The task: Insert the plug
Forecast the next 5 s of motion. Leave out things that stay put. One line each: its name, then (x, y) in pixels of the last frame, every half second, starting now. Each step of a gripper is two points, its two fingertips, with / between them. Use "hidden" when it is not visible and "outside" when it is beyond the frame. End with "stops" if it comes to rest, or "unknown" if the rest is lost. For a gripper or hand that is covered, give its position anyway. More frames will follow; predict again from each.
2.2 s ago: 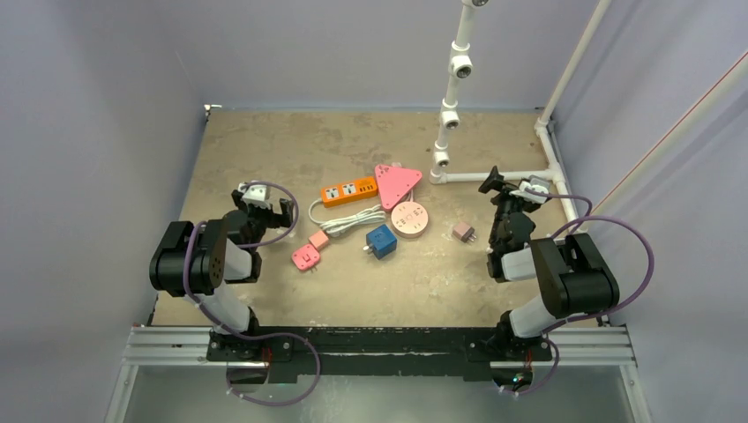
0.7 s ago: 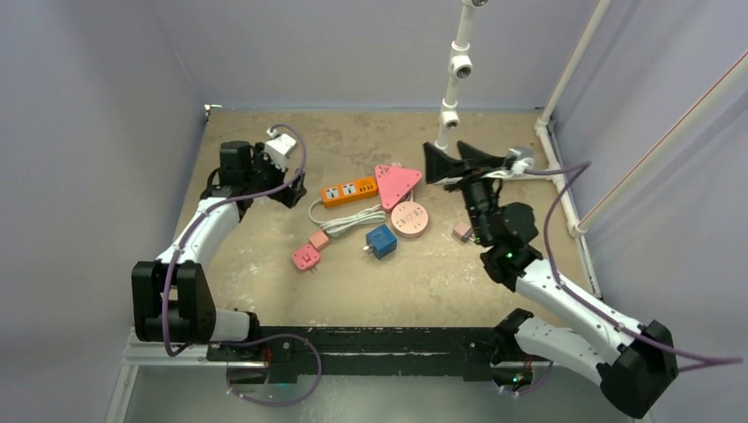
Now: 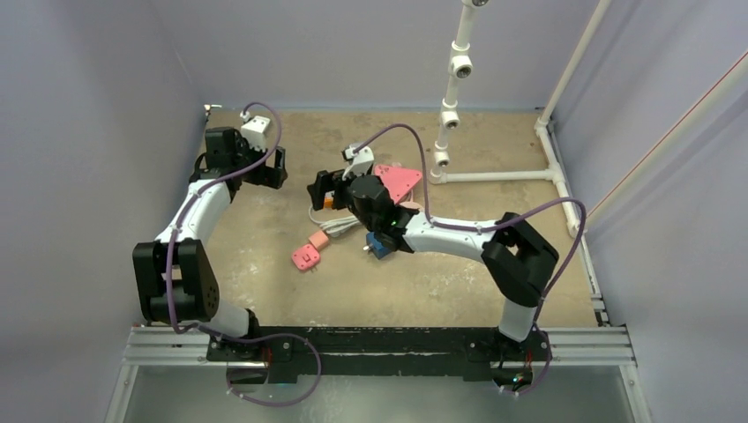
robot's left gripper: (256, 166)/(287, 175) (254, 163)/(285, 171) (253, 161)/(284, 170) (252, 157)/(282, 165) stops
robot's right gripper: (310, 185)/(341, 177) (300, 199)/(331, 195) (305, 200)/(332, 198) (305, 205)/(329, 203) (309, 216)/(316, 214) (317, 193)/(317, 193) (313, 173)/(331, 162) (312, 175)/(344, 174) (319, 195)/(349, 198) (333, 178)/(362, 185) (332, 168)/(360, 176)

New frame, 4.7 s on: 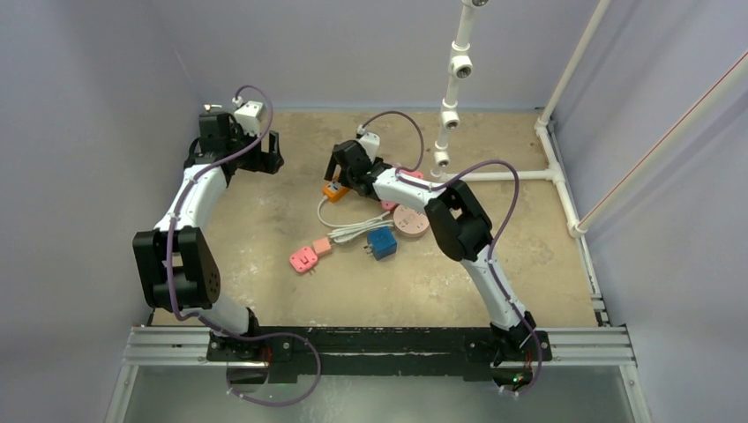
orange power strip: (348, 181) (345, 178) (333, 179) (322, 157) (321, 204) (317, 248) (312, 287) (309, 296) (309, 296) (309, 296) (305, 288)
robot's left gripper: (254, 155)/(282, 161) (255, 156)/(282, 162) (250, 149)/(278, 155) (250, 149)/(277, 154) (251, 150)/(277, 155) (251, 151)/(278, 156) (255, 156)/(280, 161) (265, 166)/(289, 174) (264, 172)/(288, 181) (260, 156)/(285, 166) (259, 153)/(284, 162)
robot's right gripper: (332, 173)/(361, 181) (336, 168)/(359, 173) (327, 172)/(341, 173) (314, 128)/(332, 122) (316, 216)/(328, 202) (311, 290)/(314, 272) (305, 301)/(303, 283) (303, 301)/(304, 267) (309, 284)/(312, 247) (318, 304)/(319, 271) (314, 296)/(318, 273)

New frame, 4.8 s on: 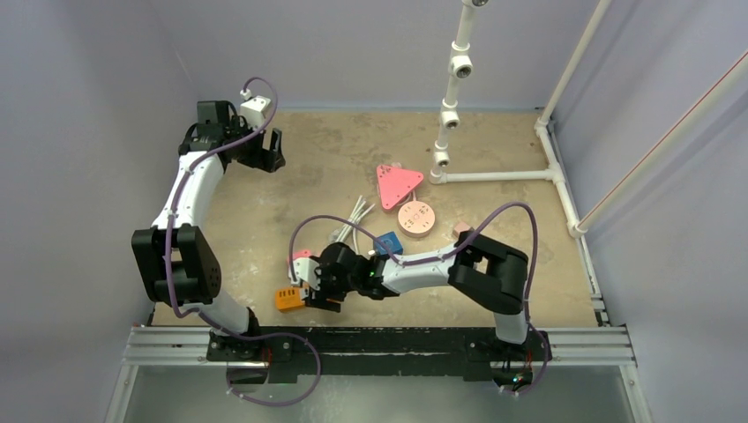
orange power strip: (309, 296) (299, 274) stops
pink triangular power strip: (399, 185) (399, 185) (399, 185) (399, 185) (399, 185) (395, 184) (385, 186) (348, 197) (341, 197) (335, 196) (335, 196)
flat pink plug adapter: (303, 259) hidden (303, 244) stops
robot's right gripper: (317, 303)/(319, 277) (306, 282)/(313, 254) (308, 206)/(331, 178) (360, 178)/(391, 172) (369, 177)/(399, 175) (372, 171)/(385, 170) (374, 166)/(374, 166) (331, 182)/(334, 180) (342, 168)/(374, 162) (367, 185)/(392, 182) (365, 194)/(380, 190)

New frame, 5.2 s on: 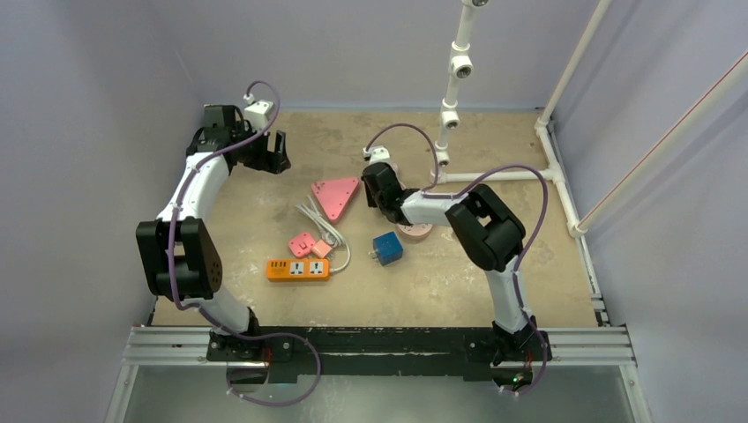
round pale pink power socket: (415, 222) (419, 243) (424, 264) (427, 279) (425, 280) (420, 284) (413, 303) stops
robot's left gripper: (265, 157)/(290, 164) (267, 155)/(291, 161) (278, 154)/(301, 162) (291, 155)/(313, 165) (298, 159)/(319, 169) (307, 160)/(328, 172) (311, 160)/(332, 173) (308, 157)/(331, 171) stops
robot's right gripper: (372, 192)/(373, 191) (389, 159)/(390, 159) (419, 196)/(420, 196) (412, 206)/(413, 206) (412, 208)/(413, 208) (420, 220)/(420, 220) (411, 228)/(439, 246) (367, 282)/(393, 275) (386, 301)/(408, 301) (399, 336)/(423, 336) (360, 303)/(382, 305)

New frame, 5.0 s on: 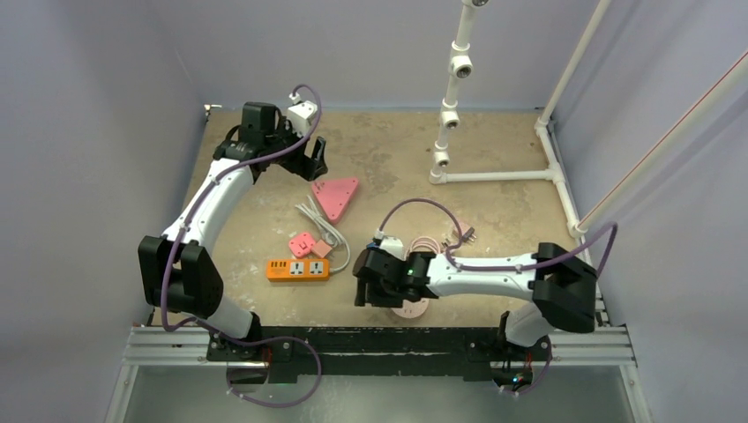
robot's left gripper: (303, 155)/(327, 169) (303, 155)/(326, 169) (303, 153)/(326, 168) (339, 172)/(357, 194) (384, 221)/(394, 254) (408, 248)/(417, 281) (417, 249)/(426, 284) (417, 251)/(425, 284) (427, 252)/(435, 282) (432, 270)/(437, 302) (431, 284)/(428, 308)
robot's right gripper: (357, 302)/(379, 303) (342, 241)/(350, 239) (394, 173)/(394, 173) (392, 162)/(424, 154) (405, 151)/(441, 137) (449, 130)/(487, 132) (505, 133)/(547, 136) (531, 163)/(580, 152) (506, 167)/(554, 150) (514, 162)/(565, 149) (513, 161)/(565, 148)

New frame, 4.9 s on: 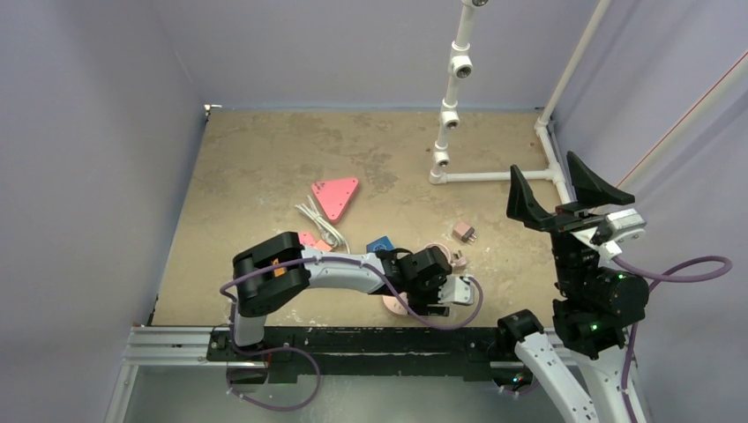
round pale pink power socket: (402, 296) (394, 286) (389, 274) stops
robot's left gripper: (432, 284)/(429, 309) (425, 277)/(417, 299) (425, 266)/(414, 287) (429, 243)/(416, 279) (352, 176)/(364, 211) (325, 176)/(342, 203) (314, 167)/(334, 192) (298, 152)/(321, 179) (297, 151)/(320, 178) (298, 152)/(319, 180) (298, 159)/(319, 187)
robot's right gripper: (514, 161)/(566, 148) (509, 161)/(561, 147) (504, 158)/(554, 144) (478, 144)/(523, 131) (420, 153)/(456, 135) (386, 167)/(418, 147) (356, 204)/(384, 182) (354, 217)/(382, 198) (357, 235)/(381, 224) (351, 238)/(380, 226) (357, 229)/(388, 220)

